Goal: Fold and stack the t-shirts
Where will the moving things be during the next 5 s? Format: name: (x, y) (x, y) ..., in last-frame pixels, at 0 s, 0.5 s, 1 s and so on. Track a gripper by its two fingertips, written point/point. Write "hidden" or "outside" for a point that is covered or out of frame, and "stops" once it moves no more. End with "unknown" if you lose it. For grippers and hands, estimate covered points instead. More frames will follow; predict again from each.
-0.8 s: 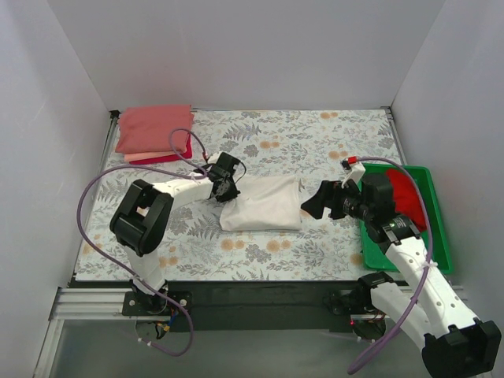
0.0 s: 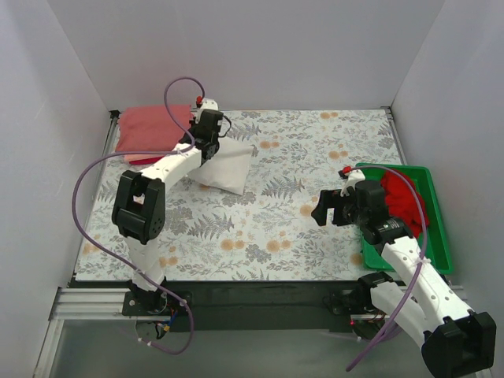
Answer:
folded white t-shirt: (221, 165) (192, 137) (176, 115) (176, 109) (175, 103) (173, 102) (167, 110) (160, 121) (152, 119) (150, 122) (149, 122)
robot's left gripper: (195, 139)/(197, 139) (176, 108)/(178, 108) (162, 86)/(164, 87) (162, 80)/(164, 81) (160, 79)/(162, 80) (157, 78)/(159, 78) (152, 96)/(154, 96) (128, 100)/(130, 100) (116, 105)/(129, 104) (107, 101)/(132, 94) (162, 109)/(188, 95)
robot's right gripper: (312, 213)/(335, 209) (317, 214)/(341, 212) (319, 213)/(344, 211) (320, 212)/(344, 210) (319, 212)/(344, 210) (319, 213)/(343, 210) (319, 213)/(344, 210) (319, 213)/(344, 210) (320, 214)/(345, 212) (323, 214)/(348, 212) (325, 209)/(351, 207)

